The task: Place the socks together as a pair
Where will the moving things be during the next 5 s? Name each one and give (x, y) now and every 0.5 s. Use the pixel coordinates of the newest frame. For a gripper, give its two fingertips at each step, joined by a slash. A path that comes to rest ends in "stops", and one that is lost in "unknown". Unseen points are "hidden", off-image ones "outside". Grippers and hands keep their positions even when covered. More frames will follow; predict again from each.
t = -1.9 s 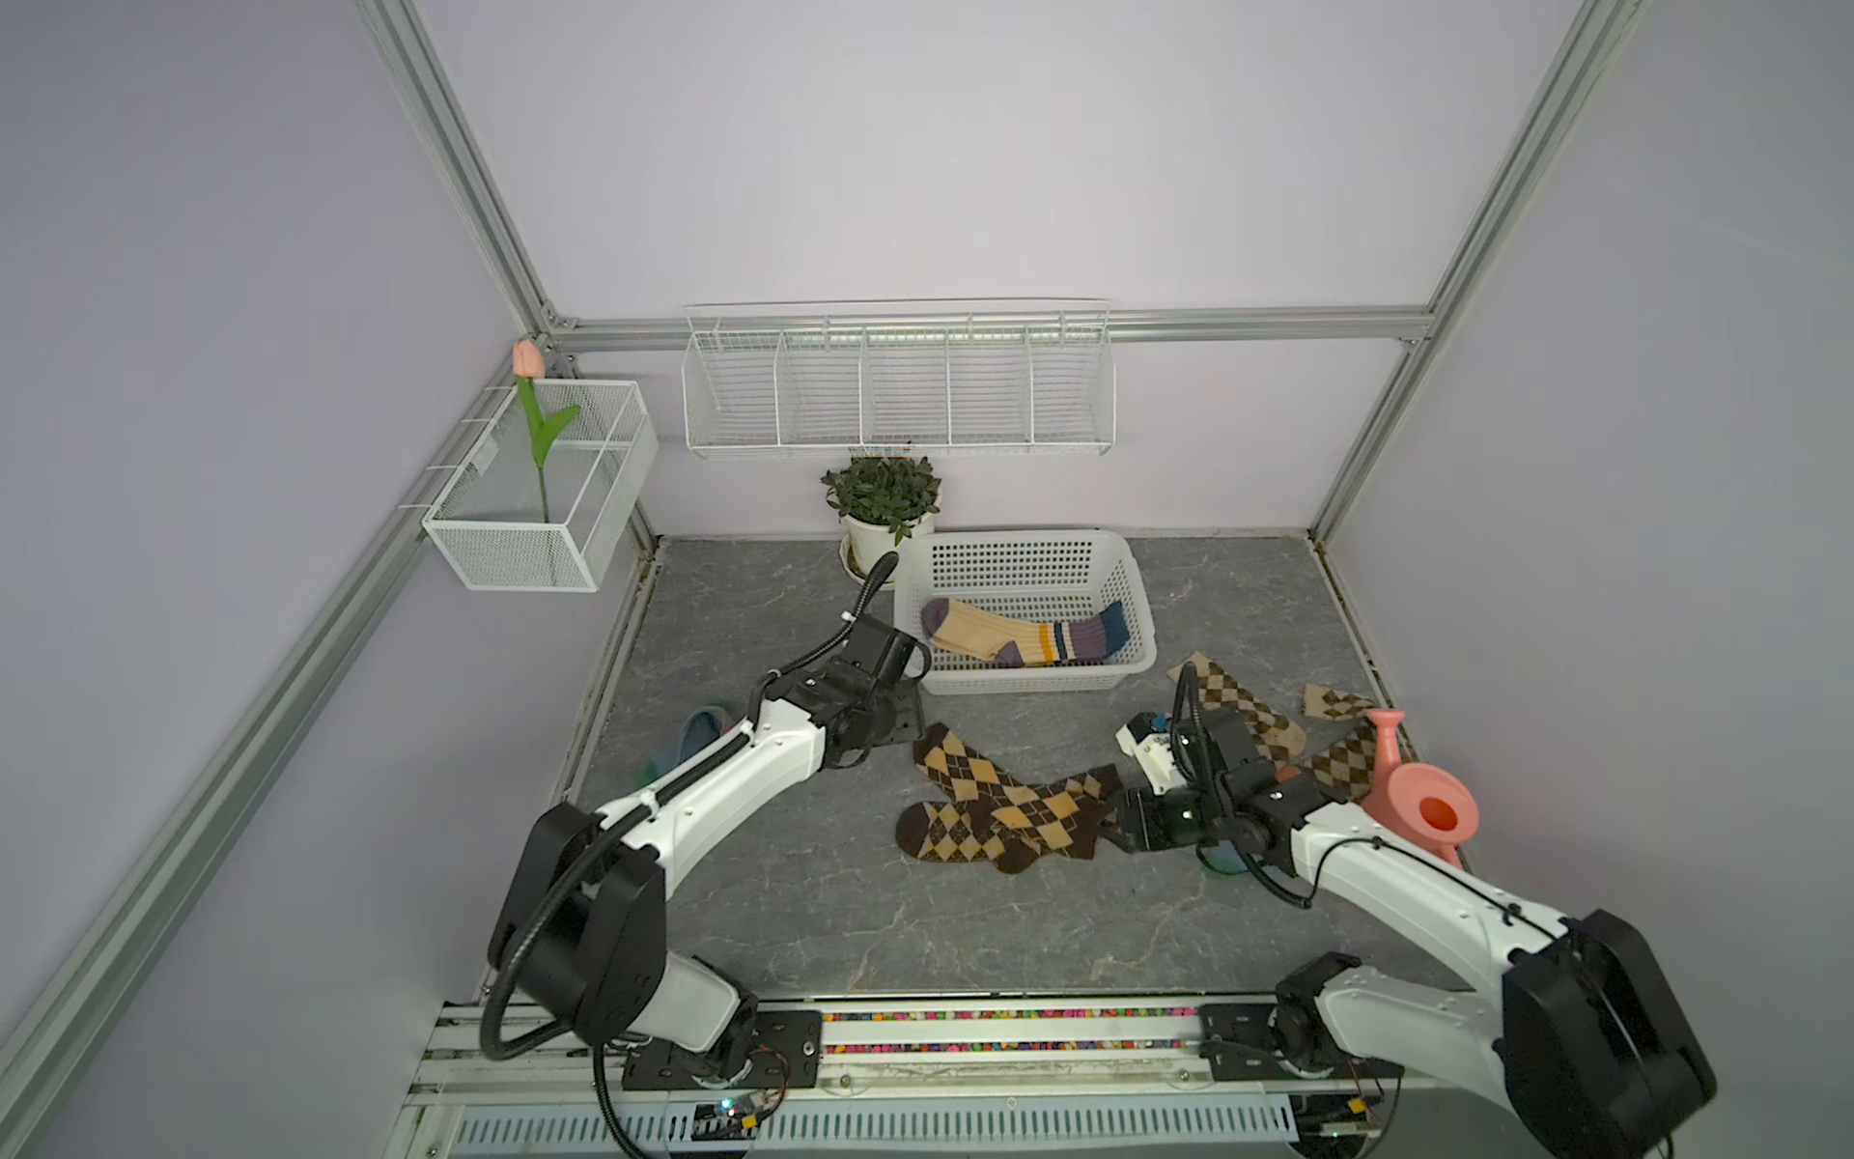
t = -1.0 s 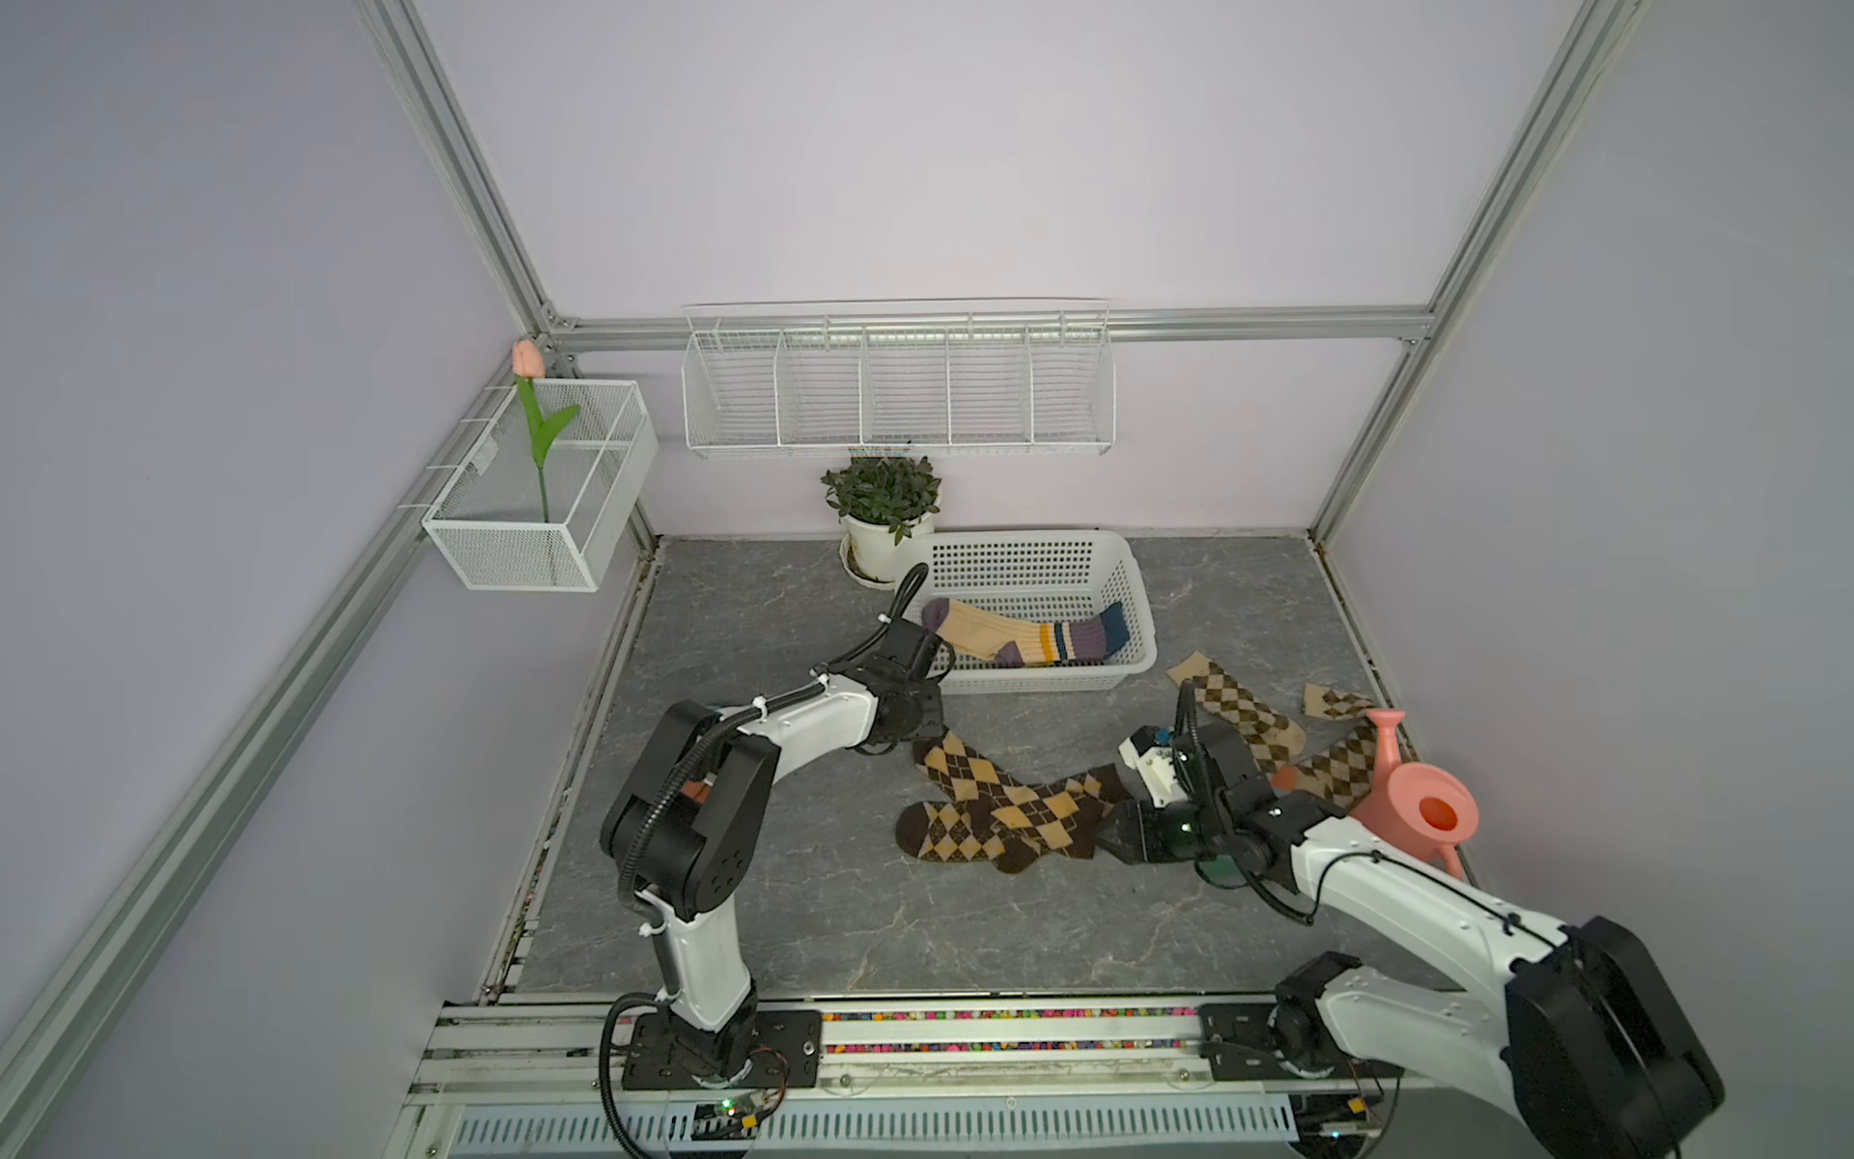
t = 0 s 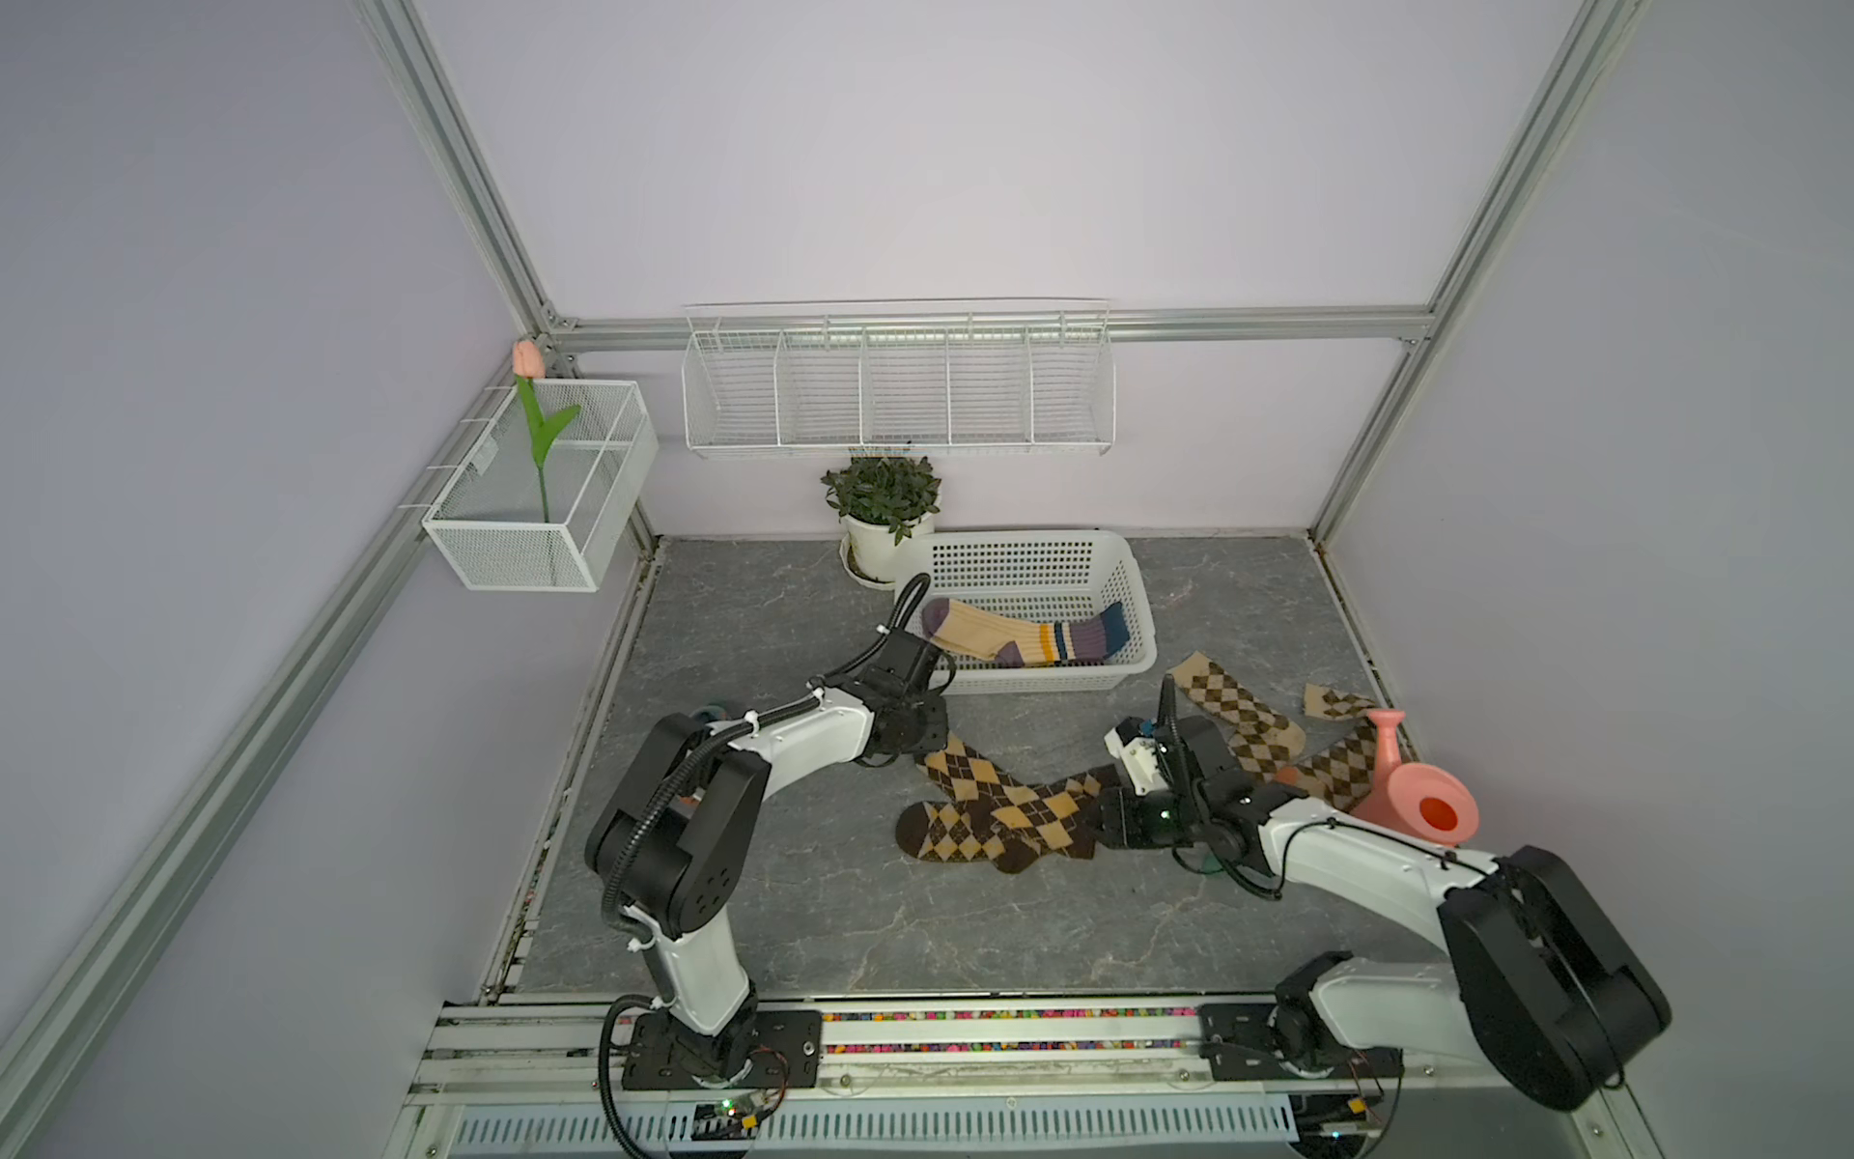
dark brown argyle sock: (1011, 791) (1020, 782) (1052, 771) (1059, 774) (1066, 776) (1060, 777) (1032, 792) (1026, 812) (1023, 821) stops
robot's left gripper: (921, 734)/(937, 733) (906, 743)/(930, 742) (931, 754)/(966, 755) (967, 728)/(999, 730) (995, 737)/(998, 737) (1002, 719)/(1003, 719) (933, 784)/(933, 784) (931, 818)/(932, 818) stops
robot's right gripper: (1077, 822)/(1098, 823) (1085, 791)/(1088, 791) (1093, 794)/(1095, 794) (1094, 806)/(1096, 805) (1100, 808)/(1103, 808) (1102, 804)/(1104, 804) (1106, 777)/(1109, 776) (1095, 786)/(1098, 786) (1089, 803)/(1092, 802) stops

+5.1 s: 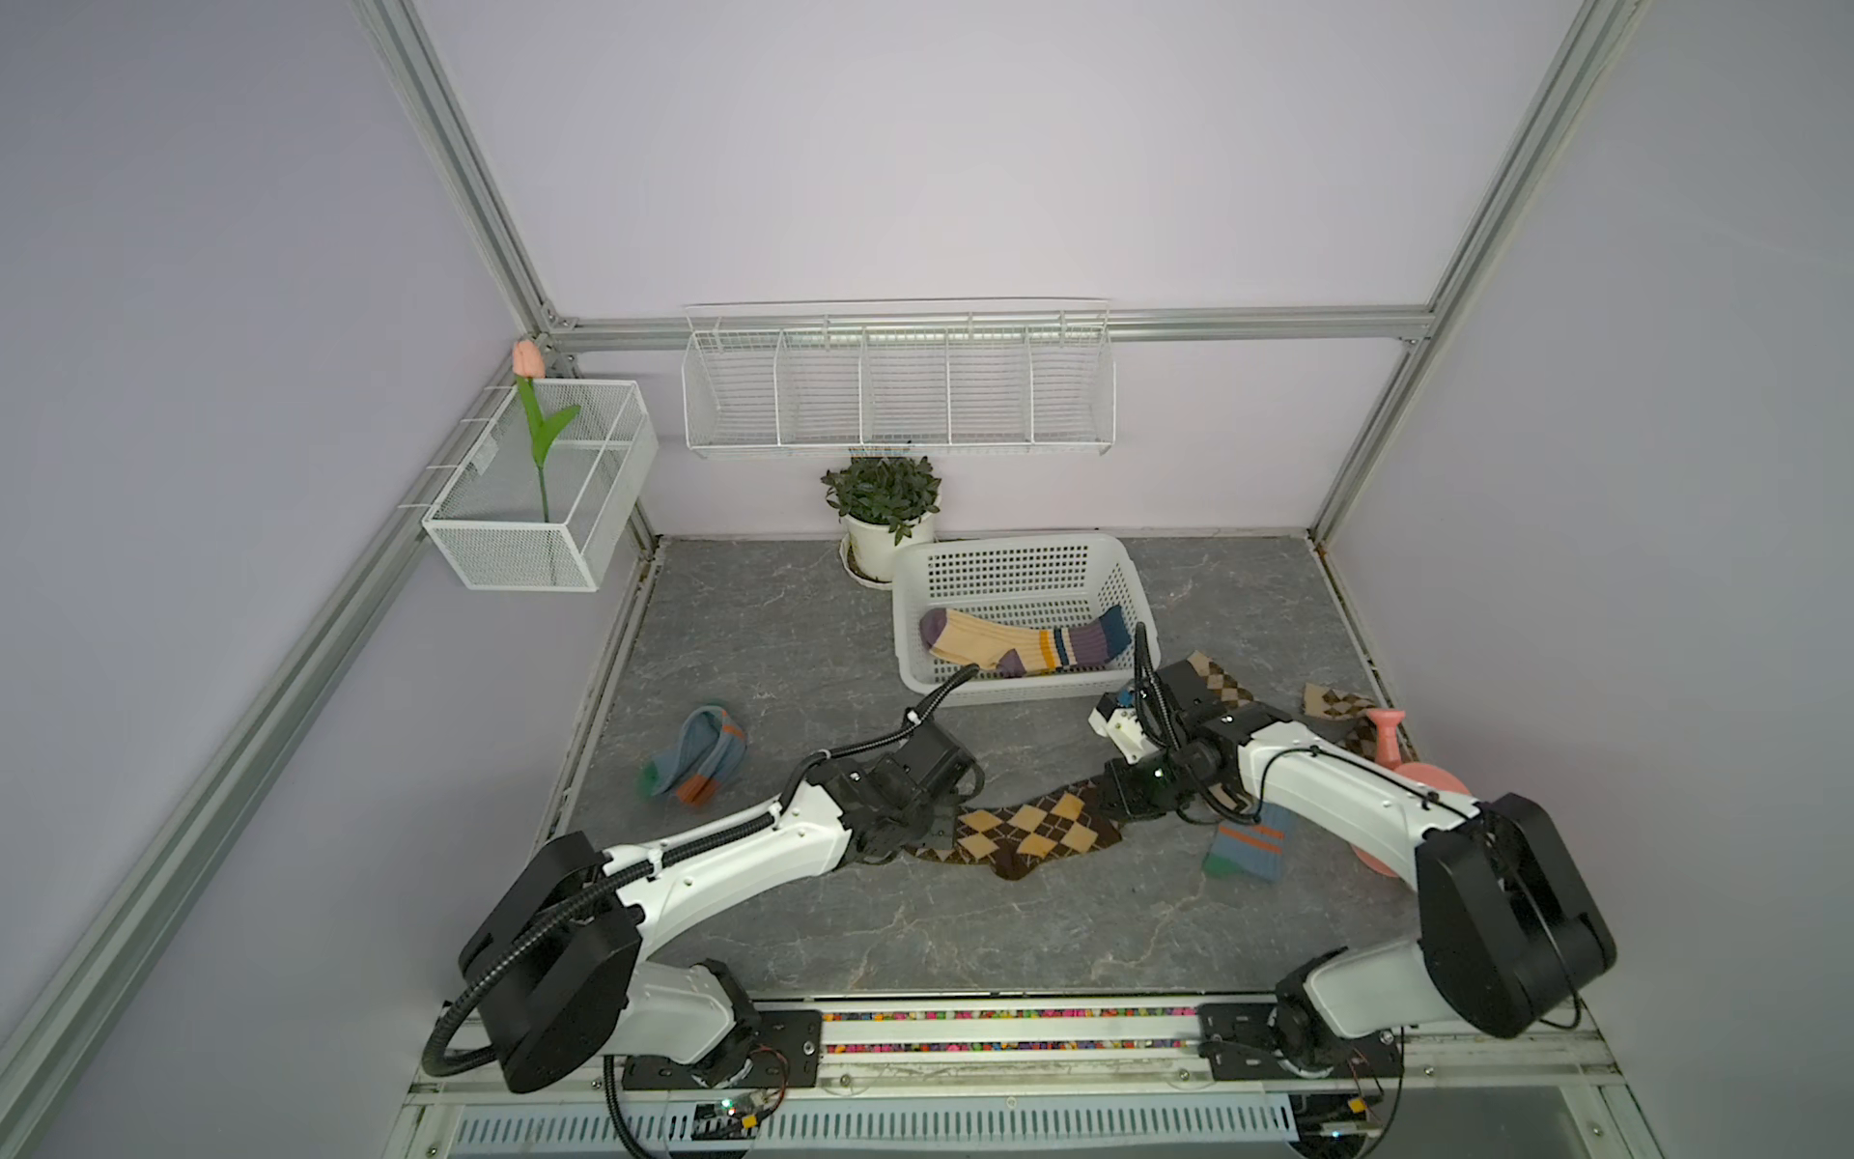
dark brown argyle sock: (1023, 829) (1023, 829) (1028, 826) (1028, 826) (1028, 826) (1031, 826) (1036, 803) (1043, 672) (1040, 619) (1027, 624) (1025, 633)
dark brown argyle sock: (1020, 832) (1020, 832) (1025, 829) (1025, 829) (1025, 829) (1031, 829) (1036, 809) (1043, 678) (1040, 624) (1027, 630) (1025, 639)
robot's left gripper: (930, 814)/(930, 814) (933, 816)/(933, 816) (904, 821)/(936, 823) (905, 796)/(941, 799) (899, 828)/(940, 831) (931, 822)/(934, 822) (924, 801)/(926, 801) (938, 651)/(941, 651) (955, 580)/(958, 580) (939, 599)/(941, 600) (921, 603)/(957, 604)
robot's right gripper: (1092, 811)/(1100, 810) (1098, 803)/(1101, 802) (1100, 804)/(1116, 801) (1108, 798)/(1136, 793) (1099, 807)/(1141, 801) (1097, 816)/(1115, 814) (1107, 799)/(1111, 799) (1110, 668)/(1113, 667) (1095, 588)/(1098, 588) (1086, 623)/(1088, 623) (1079, 611)/(1099, 612)

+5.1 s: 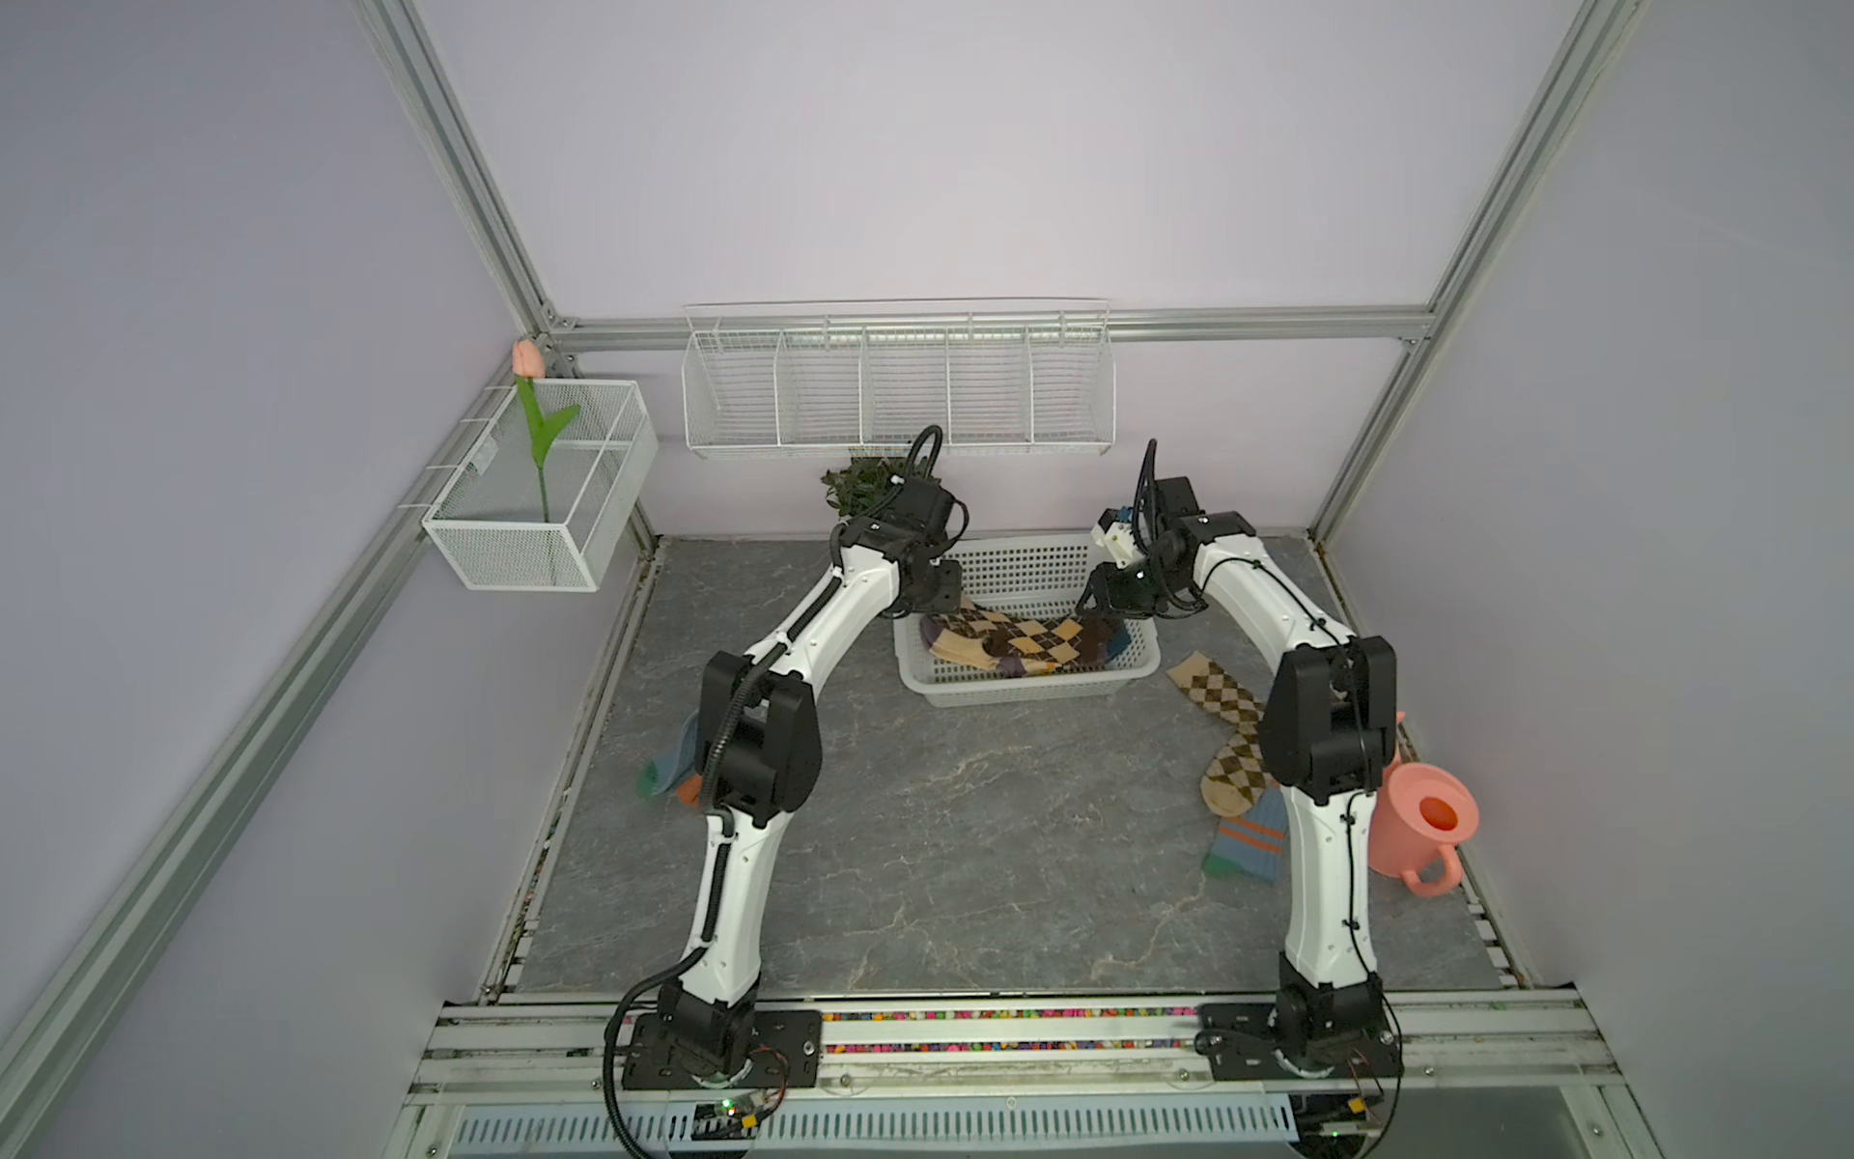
blue sock with orange cuff: (692, 753) (692, 753) (692, 753) (698, 756) (837, 745) (915, 801) (946, 821) (938, 806) (936, 803) (941, 803) (975, 819)
robot's left gripper: (920, 598)/(957, 599) (806, 593)/(858, 588) (686, 706)/(748, 680) (734, 745)/(761, 733) (849, 717)/(849, 717) (957, 816)/(993, 816) (928, 749)/(977, 747) (801, 795)/(845, 777) (815, 781)/(857, 765) (825, 778)/(859, 766) (831, 772)/(864, 763)
robot's right gripper: (1079, 610)/(1100, 611) (1113, 593)/(1139, 592) (1090, 730)/(1112, 726) (1092, 728)/(1114, 723) (1097, 741)/(1117, 736) (1097, 762)/(1116, 758) (1068, 800)/(1088, 793) (982, 854)/(1010, 843) (938, 853)/(963, 846) (971, 845)/(975, 844) (1064, 869)/(1068, 867)

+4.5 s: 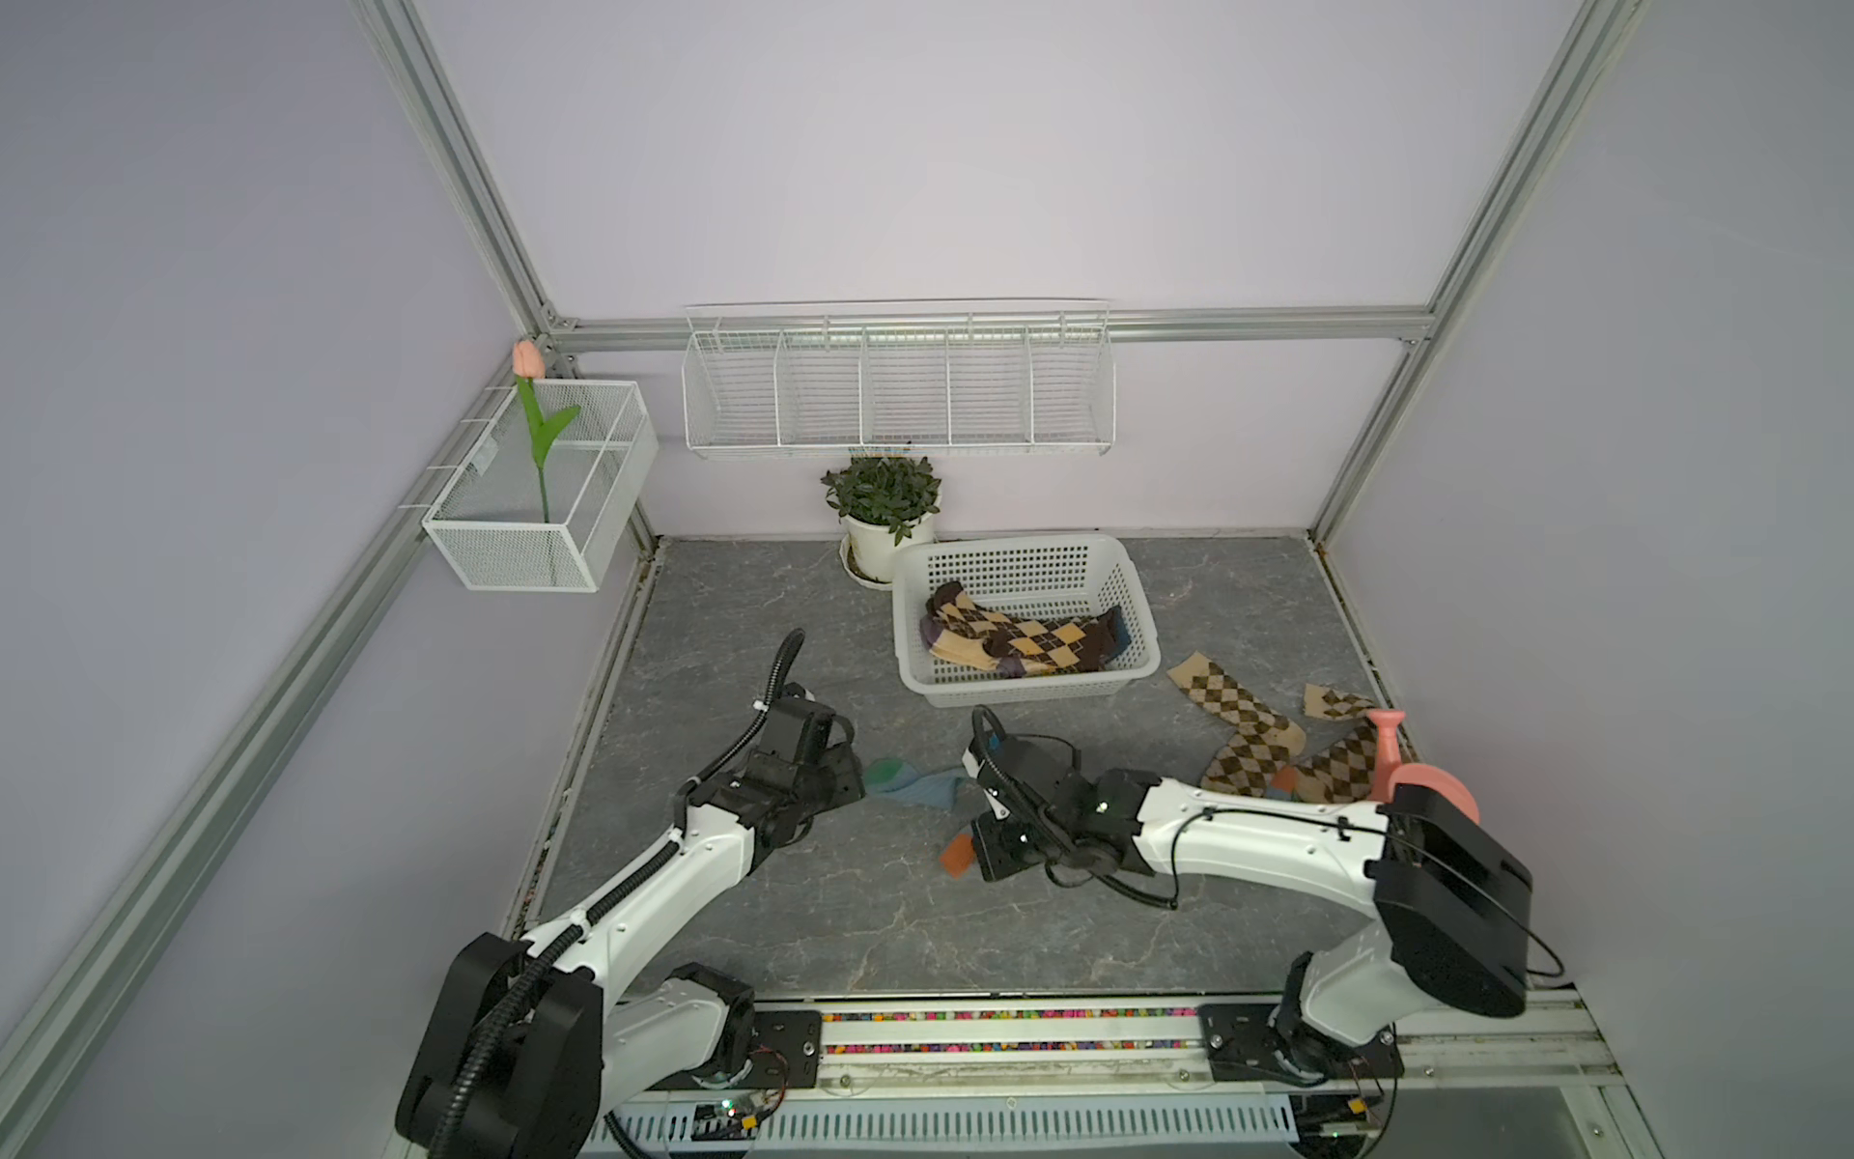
blue sock with orange cuff: (941, 803) (977, 820) (1005, 834) (1007, 833) (1009, 818) (988, 782) (986, 809) (985, 835) (995, 838) stops
robot's left gripper: (825, 777)/(858, 766) (831, 774)/(864, 765) (864, 786)/(901, 780) (901, 810)/(932, 809) (912, 810)/(913, 810) (888, 781)/(889, 781) (853, 804)/(903, 804) (879, 829)/(927, 840) (914, 871)/(953, 898) (939, 901)/(965, 921) (965, 893)/(966, 893)
robot's right gripper: (975, 845)/(978, 844) (1071, 869)/(1074, 867) (1090, 885)/(1095, 881) (1088, 881)/(1091, 878) (1095, 860)/(1098, 857) (1090, 859)/(1093, 857) (1051, 859)/(1054, 858) (1056, 820)/(1059, 820) (1076, 810)/(1079, 810) stops

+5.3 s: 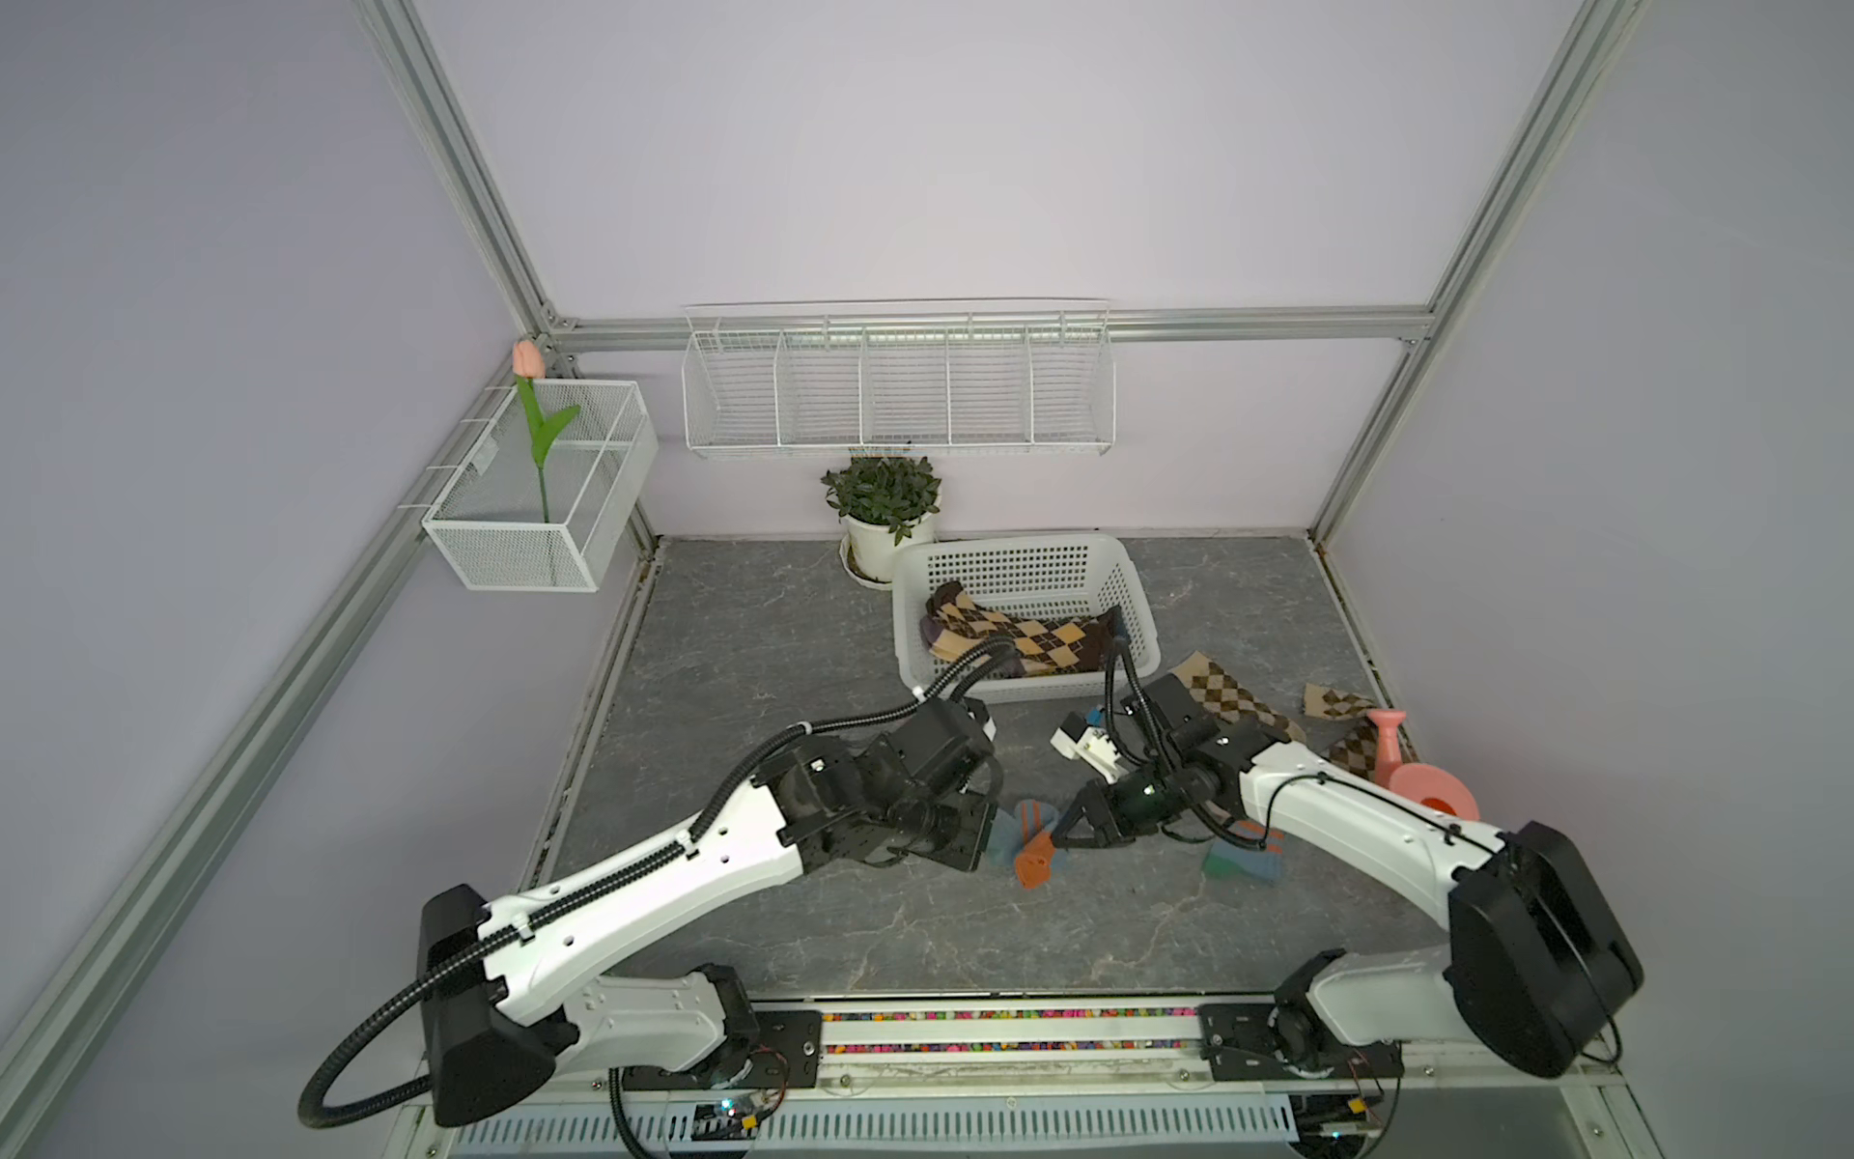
blue sock with orange cuff: (1008, 837) (1002, 823) (994, 840) (1006, 822) (1006, 811) (996, 805) (986, 800) (985, 797) (1017, 789) stops
robot's left gripper: (980, 832)/(981, 832) (946, 827)/(947, 827) (952, 829)/(953, 829) (948, 803)/(950, 803) (916, 766)/(940, 769) (855, 747)/(893, 754) (872, 760)/(910, 764) (882, 757)/(919, 761) (900, 768)/(935, 775) (914, 760)/(947, 768) (910, 803)/(939, 811)
robot's right gripper: (1054, 842)/(1056, 842) (1052, 847)/(1054, 847) (1035, 871)/(1037, 871) (1054, 826)/(1061, 829) (1108, 785)/(1127, 783) (1076, 864)/(1093, 854) (1038, 876)/(1064, 857) (1048, 864)/(1051, 861) (1101, 798)/(1121, 792) (1126, 782)/(1151, 776) (1179, 834)/(1216, 834)

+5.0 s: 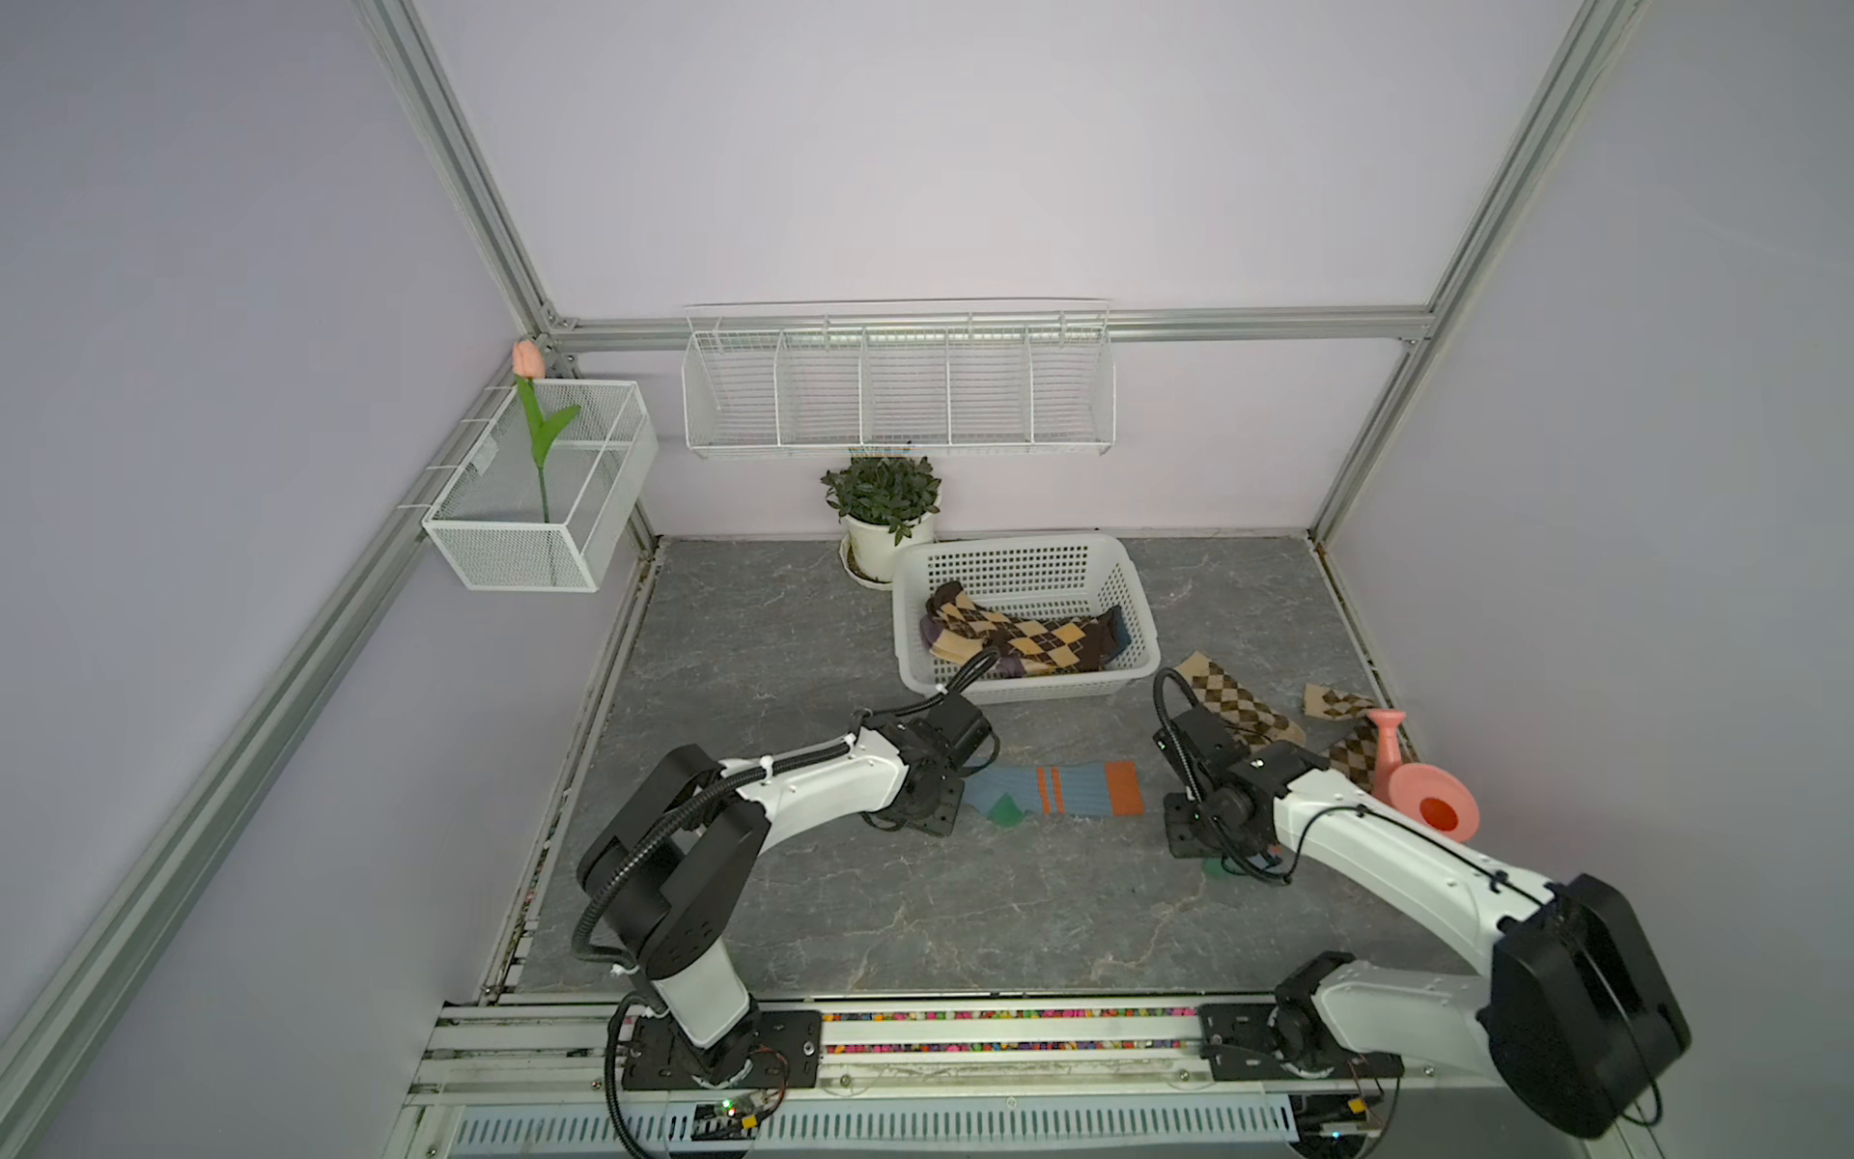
blue sock with orange cuff: (1251, 837) (1251, 837) (1146, 809) (999, 765) (1017, 842) (1024, 858) (1025, 862) (1027, 863) (1040, 869) (1050, 874) (1066, 881)
tan argyle sock: (1240, 730) (1240, 730) (1194, 728) (1153, 730) stops
robot's left gripper: (908, 807)/(937, 815) (920, 790)/(951, 798) (918, 795)/(949, 801) (900, 761)/(931, 764) (884, 747)/(917, 749) (865, 753)/(896, 753) (822, 776)/(852, 768) (833, 779)/(862, 771) (912, 791)/(946, 791) (952, 843)/(990, 849) (990, 865)/(997, 867)
robot's right gripper: (1180, 836)/(1217, 835) (1201, 843)/(1233, 843) (1121, 809)/(1126, 809) (1011, 733)/(1014, 732) (1048, 830)/(1058, 827) (1028, 812)/(1054, 798) (959, 846)/(987, 823) (973, 821)/(978, 817) (1075, 792)/(1080, 790) (1150, 828)/(1156, 826) (1163, 823)/(1169, 822)

